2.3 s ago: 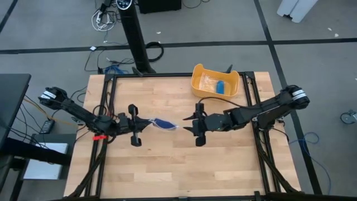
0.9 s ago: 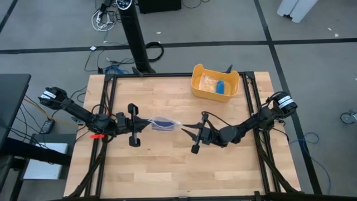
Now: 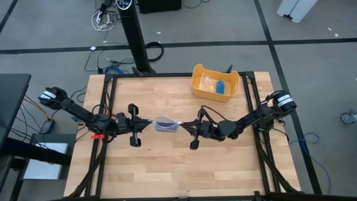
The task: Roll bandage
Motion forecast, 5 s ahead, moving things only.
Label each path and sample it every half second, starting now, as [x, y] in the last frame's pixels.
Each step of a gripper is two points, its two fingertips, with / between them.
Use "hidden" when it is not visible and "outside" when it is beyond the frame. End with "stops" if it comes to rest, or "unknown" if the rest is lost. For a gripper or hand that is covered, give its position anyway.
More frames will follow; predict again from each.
clear bag with dark blue bandage: [165, 124] [164, 124] [164, 123] [164, 123] [164, 123] [163, 123] [162, 122] [164, 121] [172, 120] [175, 122] [174, 127]
robot's left gripper: [152, 121]/[152, 121] [152, 121]/[152, 121] [151, 121]/[151, 121] [151, 120]/[151, 120] [151, 120]/[151, 120] [151, 120]/[151, 120] [150, 119]/[150, 119] [151, 120]/[151, 120] [153, 113]/[154, 117] [161, 120]/[162, 126] [173, 122]/[174, 128]
robot's right gripper: [179, 124]/[179, 124] [181, 130]/[183, 123] [178, 127]/[179, 120] [178, 122]/[179, 122] [178, 127]/[179, 123] [177, 130]/[178, 122] [176, 128]/[176, 121] [176, 121]/[176, 121] [181, 119]/[181, 119] [185, 118]/[185, 118] [175, 124]/[175, 124]

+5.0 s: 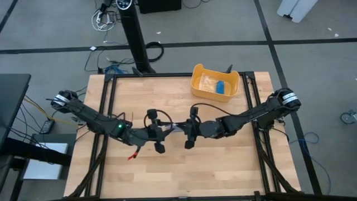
clear bag with dark blue bandage: [174, 127] [175, 129] [175, 130] [176, 131] [176, 131] [177, 132] [177, 133] [177, 134] stops
robot's left gripper: [173, 122]/[174, 128] [175, 124]/[176, 129] [176, 126]/[176, 127] [173, 124]/[173, 125] [171, 124]/[171, 125] [169, 122]/[169, 123] [167, 123]/[167, 124] [162, 123]/[162, 123] [160, 123]/[160, 124] [160, 123]/[160, 126] [165, 126]/[165, 131]
robot's right gripper: [175, 124]/[175, 124] [175, 125]/[175, 125] [175, 126]/[175, 126] [176, 126]/[176, 126] [176, 128]/[176, 128] [177, 129]/[177, 129] [177, 130]/[177, 130] stops

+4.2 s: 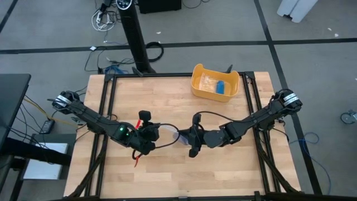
clear bag with dark blue bandage: [177, 135] [178, 136] [178, 137] [179, 137] [179, 135] [178, 131] [176, 128] [176, 122] [178, 113] [180, 103] [185, 99]
yellow plastic basket: [215, 83] [215, 83] [215, 83] [215, 83] [215, 84] [213, 89] [211, 93] [210, 97] [208, 99] [206, 101] [204, 102]
clear bag with light blue bandage: [214, 85] [214, 85] [214, 85] [214, 85] [213, 86] [212, 91] [211, 97] [209, 100] [206, 102] [204, 103] [202, 104]
robot's left gripper: [160, 123]/[160, 124] [160, 122]/[161, 127] [166, 128]/[167, 133] [170, 131]/[170, 131] [172, 127]/[172, 128] [169, 115]/[169, 115] [168, 112]/[168, 113] [168, 112]/[168, 112] [177, 105]/[177, 105] [179, 85]/[179, 85] [180, 83]/[180, 83]
robot's right gripper: [178, 133]/[178, 133] [178, 133]/[178, 133] [178, 132]/[178, 132] [178, 131]/[178, 130] [198, 105]/[199, 104] [206, 83]/[206, 82] [201, 94]/[201, 94] [187, 114]/[187, 114] [202, 99]/[202, 99] [195, 108]/[197, 101] [204, 107]/[208, 98]

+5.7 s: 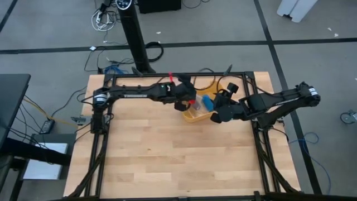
clear bag with dark blue bandage: [194, 104] [193, 108] [197, 109] [201, 108] [203, 108] [202, 106] [204, 105] [204, 104] [202, 103] [197, 100] [195, 102]
robot's left gripper: [190, 90]/[190, 90] [193, 94]/[193, 94] [202, 94]/[202, 95] [207, 93]/[205, 98] [202, 84]/[202, 92] [197, 90]/[197, 98] [184, 94]/[185, 102] [173, 103]/[174, 110] [181, 105]/[182, 108] [180, 94]/[181, 95] [170, 91]/[171, 93]
robot's right gripper: [211, 99]/[214, 94] [216, 96]/[218, 91] [216, 95]/[219, 90] [216, 96]/[220, 89] [215, 98]/[216, 97] [203, 94]/[203, 94] [213, 93]/[213, 93] [225, 90]/[225, 90] [237, 96]/[237, 96] [230, 99]/[230, 99] [230, 93]/[230, 93]

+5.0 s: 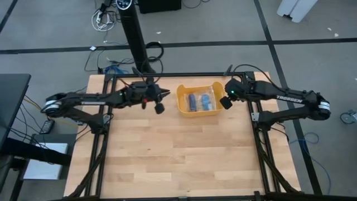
robot's left gripper: [170, 91]/[171, 93] [155, 104]/[155, 106] [142, 107]/[143, 109] [136, 109]/[136, 111] [140, 114]/[140, 116] [140, 113]/[140, 115] stops
robot's right gripper: [230, 93]/[230, 93] [207, 107]/[207, 107] [211, 119]/[211, 119] [219, 115]/[219, 115] [222, 114]/[222, 114] [221, 107]/[221, 107] stops

